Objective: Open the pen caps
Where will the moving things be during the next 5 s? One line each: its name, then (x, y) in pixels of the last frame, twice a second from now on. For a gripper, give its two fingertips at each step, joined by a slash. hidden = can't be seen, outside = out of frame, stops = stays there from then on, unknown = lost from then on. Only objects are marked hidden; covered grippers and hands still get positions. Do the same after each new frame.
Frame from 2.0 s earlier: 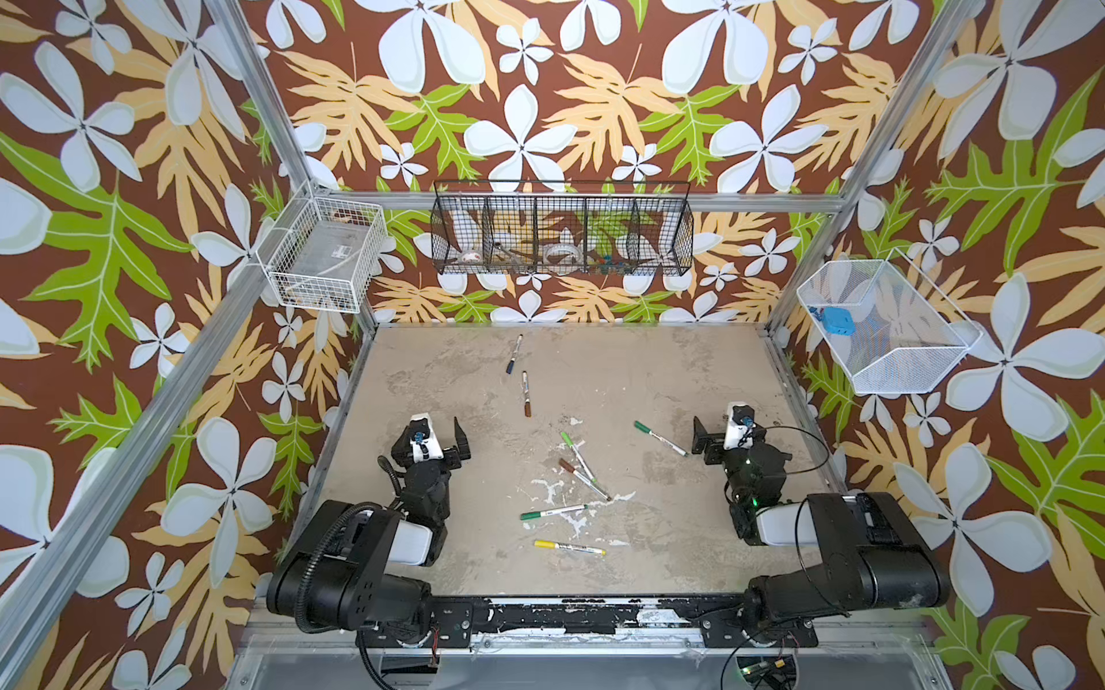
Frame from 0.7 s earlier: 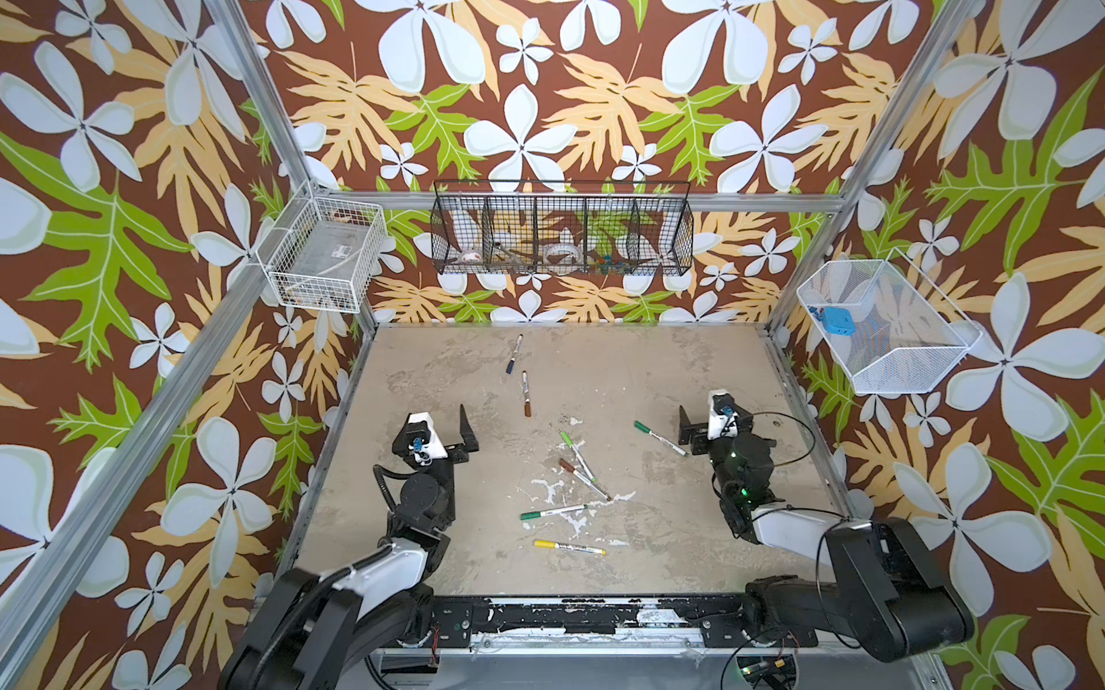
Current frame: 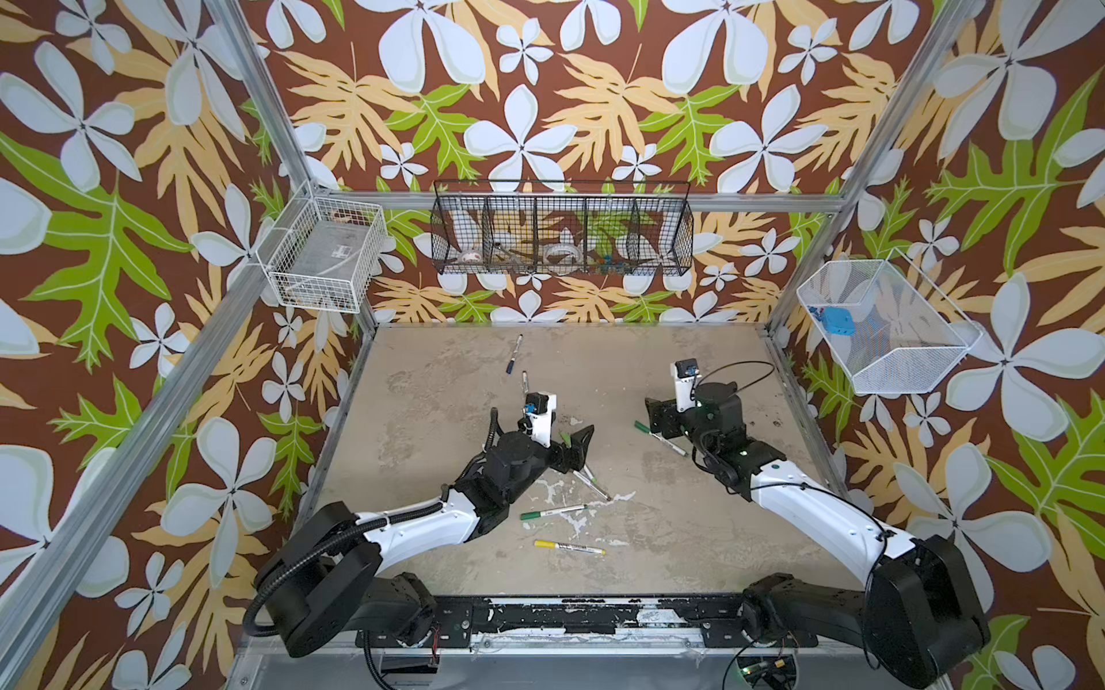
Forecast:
white barrel of dark green pen: (665, 442) (665, 442) (665, 442) (662, 442) (660, 441) (658, 440) (619, 443) (591, 464) (584, 475) (580, 482) (577, 490)
dark green pen cap: (642, 428) (642, 428) (642, 428) (639, 428) (641, 426) (643, 423) (604, 416) (573, 435) (564, 445) (558, 453) (552, 461)
robot's left gripper: (557, 416)/(592, 429) (566, 443)/(598, 462) (566, 442)/(599, 462) (566, 442)/(599, 462) (562, 440)/(596, 460) (557, 438)/(593, 456) (538, 435)/(576, 450) (545, 438)/(574, 460) (550, 443)/(569, 460) (552, 447)/(564, 459) (562, 457)/(564, 459)
robot's right gripper: (647, 400)/(683, 393) (652, 435)/(684, 429) (651, 441)/(672, 436) (653, 445)/(668, 441) (655, 445)/(661, 443) (654, 445)/(654, 444) (615, 434)/(616, 434) (585, 465)/(585, 464) (576, 474)/(577, 473) (570, 484)/(570, 483) (568, 488)/(570, 478)

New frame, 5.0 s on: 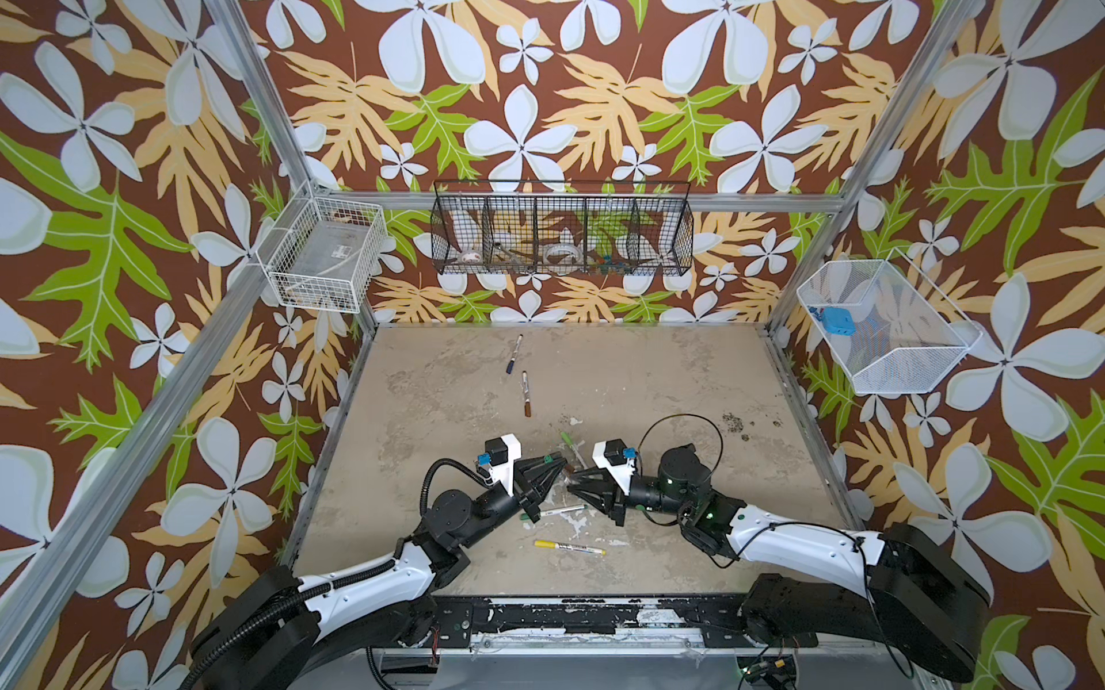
white barrel of dark green pen: (577, 490) (578, 492) (577, 490) (577, 490) (573, 489) (565, 487) (565, 486) (589, 467) (638, 431) (671, 433) (668, 440)
robot's left gripper: (562, 457)/(564, 459) (570, 466)/(573, 470) (565, 460)/(574, 474) (567, 461)/(572, 468) (562, 461)/(564, 464) (551, 459)/(553, 462) (543, 455)/(546, 458) (529, 435)/(533, 437) (483, 427)/(487, 425) (474, 442)/(478, 440) (477, 444)/(481, 442)
robot's right gripper: (568, 488)/(570, 478) (565, 495)/(568, 481) (564, 491)/(565, 489) (564, 491)/(564, 489) (561, 489)/(562, 487) (557, 487)/(557, 485) (557, 491)/(558, 489) (582, 470)/(583, 468) (640, 434)/(641, 434) (666, 437)/(668, 438) (665, 439)/(668, 439)

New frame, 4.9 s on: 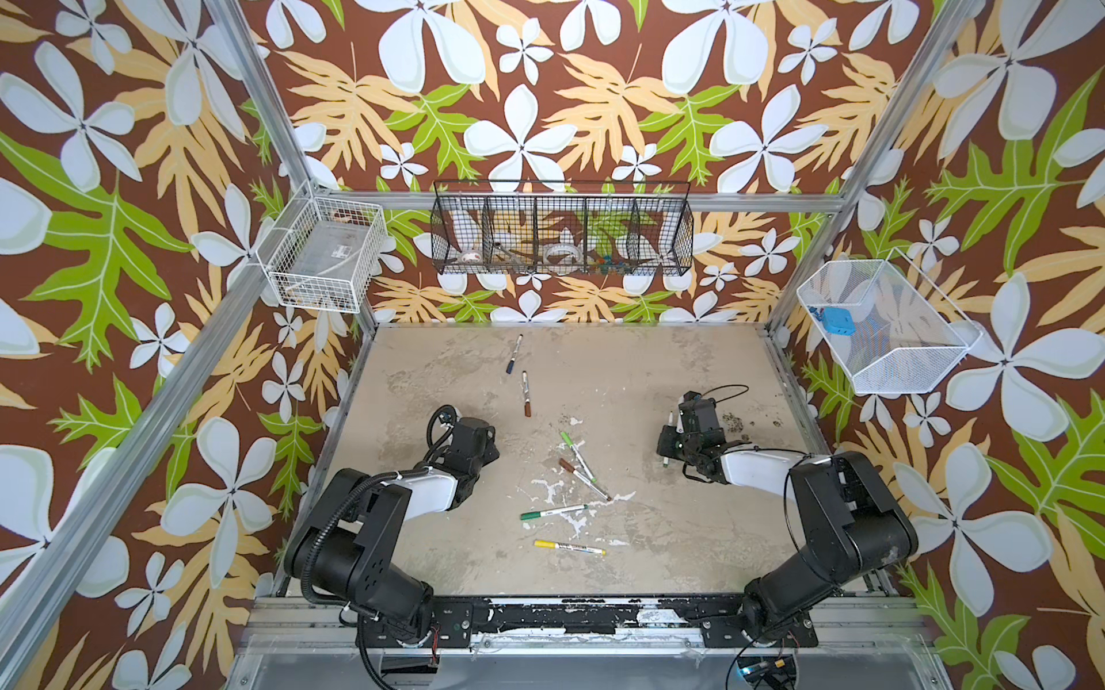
white barrel of brown pen: (591, 483) (591, 483) (591, 483) (591, 483) (591, 483) (591, 483) (591, 483) (591, 483) (588, 450) (587, 430) (590, 442)
brown pen cap: (566, 464) (566, 464) (566, 464) (566, 464) (566, 464) (566, 464) (566, 464) (569, 463) (571, 423) (574, 398) (576, 411)
robot's left gripper: (477, 443)/(481, 441) (479, 444)/(484, 441) (478, 445)/(494, 438) (517, 433)/(536, 434) (536, 441)/(553, 441) (536, 454)/(553, 455) (535, 454)/(552, 455) (535, 456)/(552, 456) (528, 433)/(543, 435) stops
robot's right gripper: (665, 438)/(667, 439) (662, 438)/(672, 440) (651, 429)/(665, 430) (587, 449)/(599, 442) (597, 486)/(609, 478) (598, 506)/(610, 496) (597, 507)/(607, 499) (597, 498)/(601, 495) (588, 467)/(589, 466) (602, 450)/(603, 450) (597, 459)/(598, 458)

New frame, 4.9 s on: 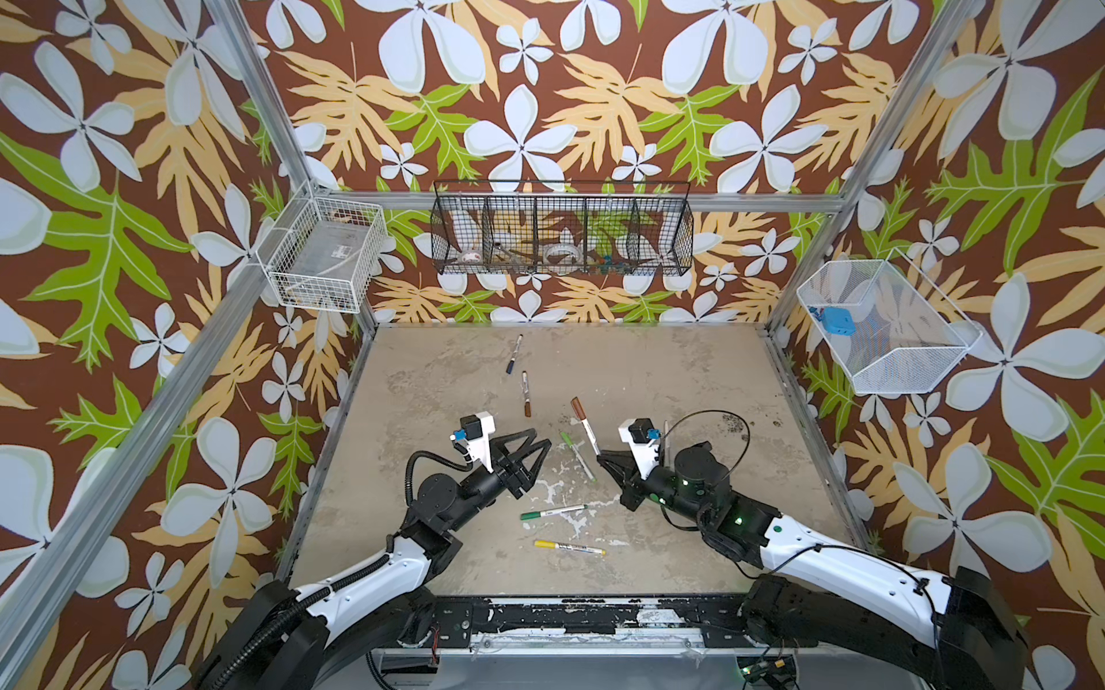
white barrel of brown pen: (592, 440) (578, 457) (568, 470) (565, 477) (574, 486) (580, 491) (580, 490) (571, 485) (568, 493) (594, 473) (637, 441)
brown pen cap: (578, 409) (560, 427) (547, 440) (545, 448) (559, 459) (569, 465) (569, 465) (559, 458) (553, 451) (530, 439) (500, 425)
robot's left gripper: (535, 431)/(549, 442) (537, 433)/(549, 445) (543, 437)/(551, 446) (548, 444)/(548, 444) (564, 453)/(565, 455) (575, 462)/(576, 465) (573, 461)/(574, 464) (562, 453)/(563, 456) (556, 449)/(558, 452) (544, 438)/(546, 440) (500, 421)/(504, 420)
robot's right gripper: (599, 457)/(600, 457) (589, 472)/(589, 471) (577, 486)/(578, 485) (572, 490)/(573, 488) (576, 494)/(582, 477) (573, 494)/(577, 483) (573, 489)/(574, 487) (565, 482)/(566, 481) (567, 494)/(567, 493) (573, 484)/(573, 483) (626, 442)/(628, 441)

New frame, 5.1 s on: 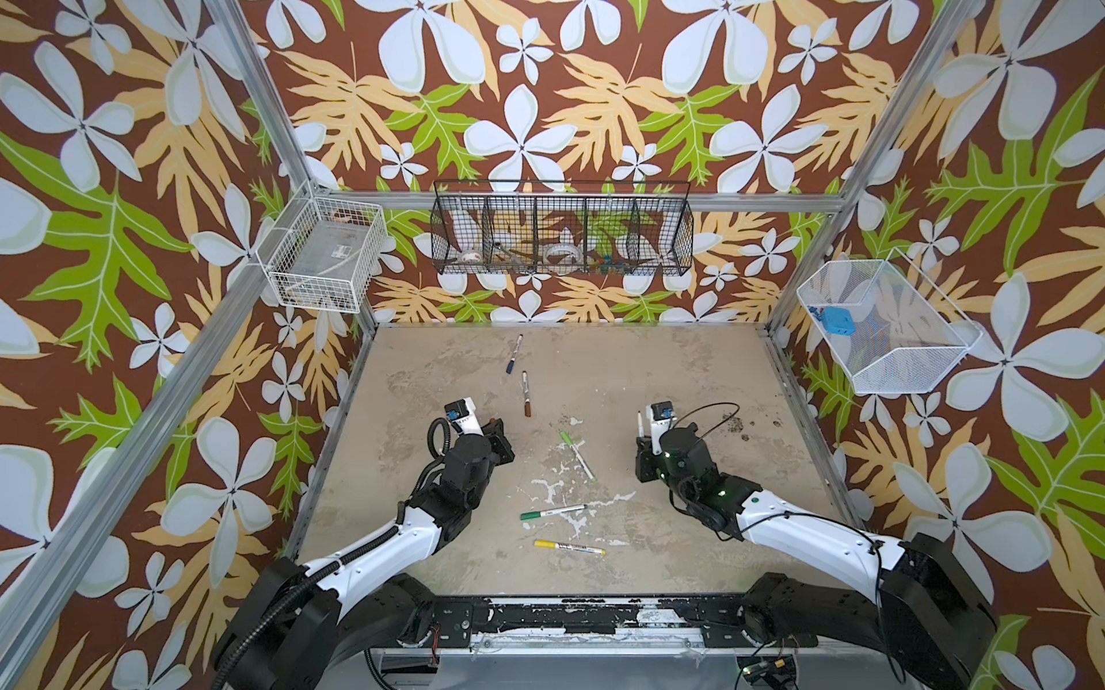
white barrel of brown pen: (642, 436) (693, 449) stops
robot's left gripper: (496, 423)/(500, 422) (490, 433)/(493, 432) (494, 438)/(497, 437) (496, 439)/(500, 438) (495, 440)/(503, 438) (513, 435)/(528, 435) (539, 435)/(553, 438) (542, 438)/(556, 440) (541, 442)/(555, 443) stops
robot's right gripper: (639, 440)/(640, 440) (693, 450)/(694, 450) (686, 451)/(689, 452) (683, 446)/(697, 451) (669, 436)/(686, 437) (600, 454)/(613, 447) (582, 471)/(595, 462) (584, 472)/(592, 466) (590, 469)/(591, 469) (593, 464)/(594, 463) (579, 472)/(579, 471)

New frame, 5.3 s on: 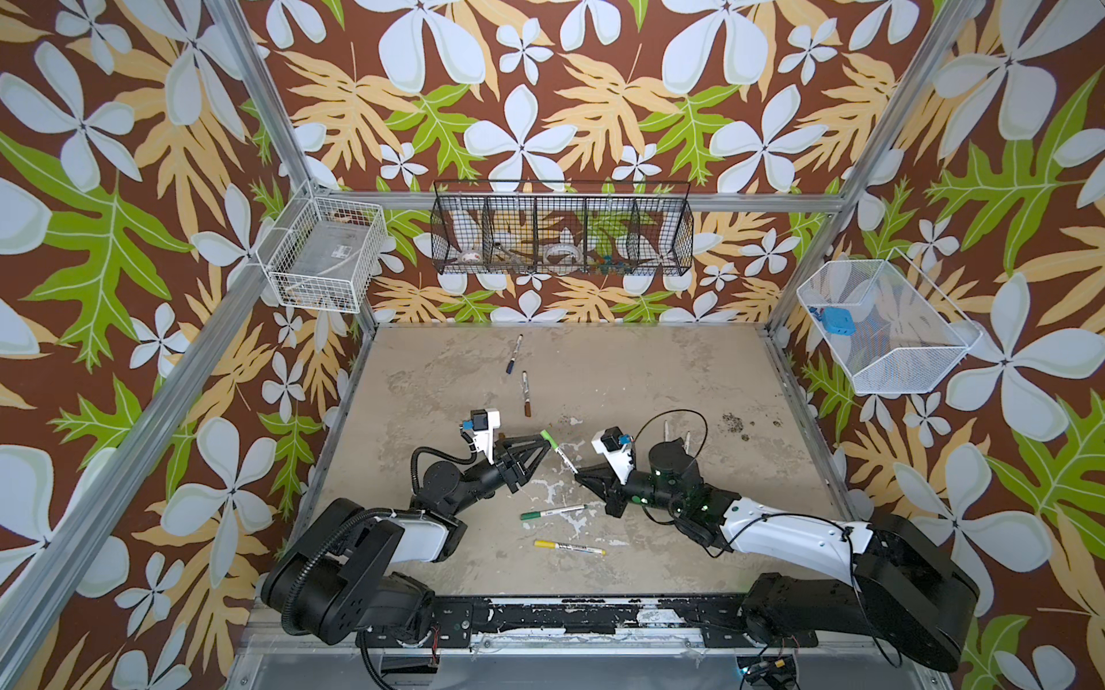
white barrel of light green pen: (568, 464) (565, 471) (566, 473) (577, 489) (580, 490) (580, 488) (577, 485) (572, 480) (570, 479) (585, 467) (606, 447)
light green pen cap: (547, 438) (542, 447) (546, 448) (561, 469) (565, 470) (566, 467) (563, 464) (556, 459) (546, 450) (523, 433) (501, 421)
robot's left gripper: (542, 438)/(548, 444) (544, 438)/(549, 443) (552, 443)/(554, 444) (565, 458)/(566, 459) (569, 453)/(570, 456) (572, 455)/(573, 458) (570, 455)/(571, 458) (560, 450)/(562, 453) (545, 441)/(547, 442) (529, 427)/(532, 428) (480, 430)/(484, 428)
robot's right gripper: (576, 477)/(577, 476) (571, 482)/(572, 481) (569, 486)/(575, 475) (568, 487)/(574, 473) (565, 488)/(567, 483) (567, 486)/(570, 479) (568, 483)/(569, 481) (563, 477)/(564, 475) (566, 485)/(566, 483) (573, 473)/(574, 472) (637, 435)/(639, 434)

